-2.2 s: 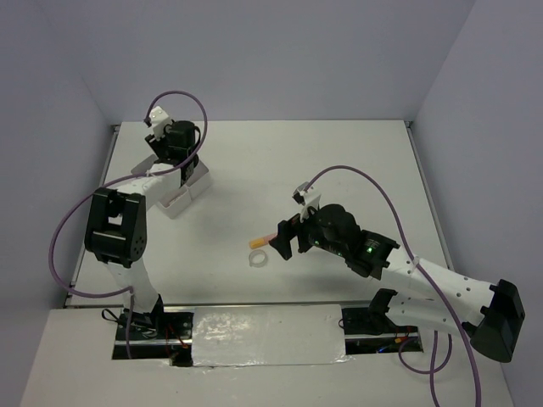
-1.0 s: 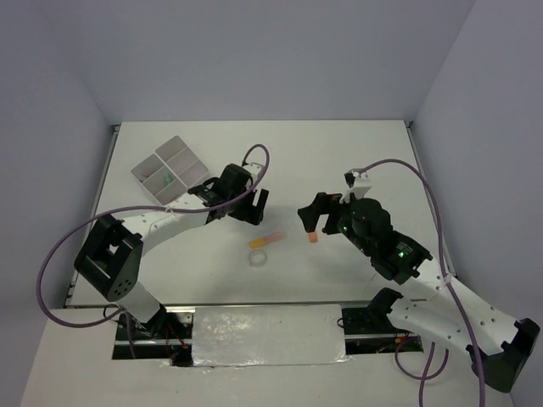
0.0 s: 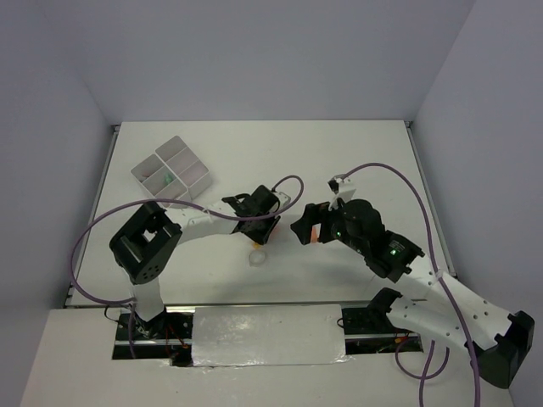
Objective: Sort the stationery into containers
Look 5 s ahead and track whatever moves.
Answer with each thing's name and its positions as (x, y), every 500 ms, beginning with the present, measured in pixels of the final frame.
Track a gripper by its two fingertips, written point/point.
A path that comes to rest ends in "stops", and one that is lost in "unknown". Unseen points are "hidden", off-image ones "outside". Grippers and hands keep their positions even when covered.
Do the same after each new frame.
pink highlighter with yellow-orange cap: (266, 237) (271, 219) hidden (176, 129) (175, 138) (176, 149) (178, 154) (185, 163) stops
grey marker with orange cap: (311, 226) (311, 226) (311, 226) (311, 226) (311, 226) (311, 226) (311, 226) (311, 226) (311, 226) (311, 226) (297, 220)
robot's left gripper: (260, 237)/(265, 241) (263, 216)/(268, 220) (197, 154)/(204, 153) (175, 140)/(182, 138) (175, 148)/(180, 146) (174, 158)/(179, 155) (173, 160)/(179, 156) (171, 162)/(182, 155) (171, 138)/(196, 127) (196, 202)/(221, 196) (208, 205)/(231, 200)
robot's right gripper: (292, 225)/(318, 218) (314, 212)/(339, 209) (303, 219)/(328, 213) (296, 223)/(320, 215) (290, 224)/(313, 215) (289, 225)/(312, 215) (289, 225)/(312, 214) (288, 225)/(311, 215) (298, 229)/(325, 225) (305, 234)/(318, 232) (303, 236)/(309, 234)

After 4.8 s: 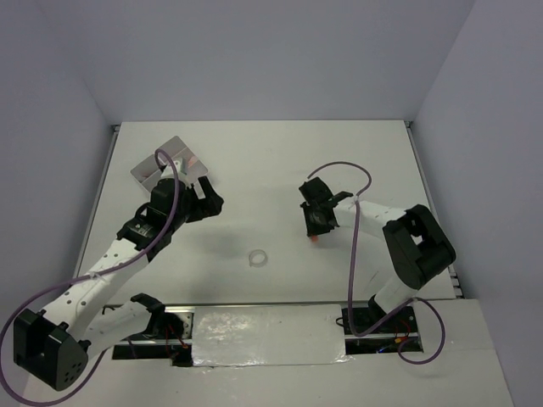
grey marker with orange cap: (311, 226) (272, 210) (268, 211) (262, 211) hidden hidden hidden hidden hidden (186, 163) (186, 163)
robot's left gripper: (197, 205)/(222, 200) (242, 209)/(260, 203) (257, 206)/(270, 201) (265, 200)/(268, 199) (195, 151)/(199, 150) (171, 136)/(174, 135) (164, 144)/(172, 141) (156, 157)/(180, 144) (217, 182)/(244, 180) (241, 239)/(261, 244) (246, 253)/(267, 260)
robot's right gripper: (310, 234)/(315, 233) (273, 223)/(279, 220) (268, 224)/(274, 221) (262, 230)/(275, 223) (279, 226)/(304, 214) (283, 234)/(307, 220) (280, 237)/(304, 223) (280, 237)/(303, 222) (288, 233)/(313, 218) (294, 237)/(318, 223) (291, 239)/(315, 225)

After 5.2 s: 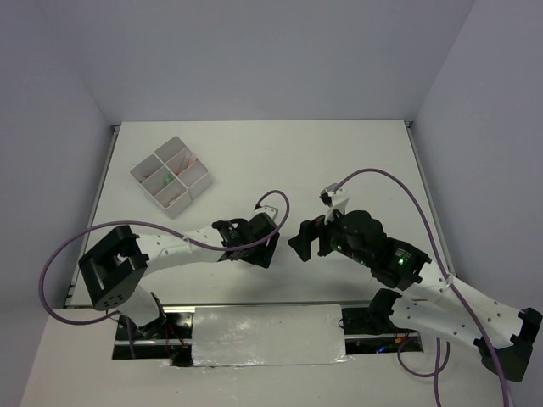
robot's left gripper: (247, 253)/(267, 260) (239, 244)/(258, 249) (240, 250)/(255, 254) (251, 253)/(251, 253) (208, 202)/(208, 202) (176, 162)/(176, 162) (176, 173)/(176, 173) (180, 170)/(181, 169) (178, 172)/(186, 167) (177, 180)/(184, 175) (174, 180)/(187, 171)

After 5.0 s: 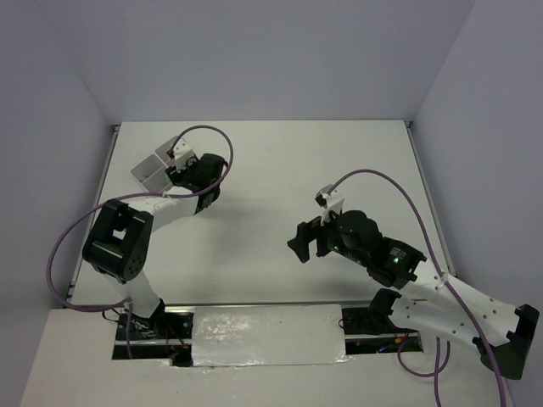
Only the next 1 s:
robot's left gripper: (174, 180)/(187, 171) (175, 182)/(194, 170) (157, 203)/(183, 189)
robot's right gripper: (289, 242)/(313, 226) (289, 241)/(313, 226) (331, 210)/(361, 204)

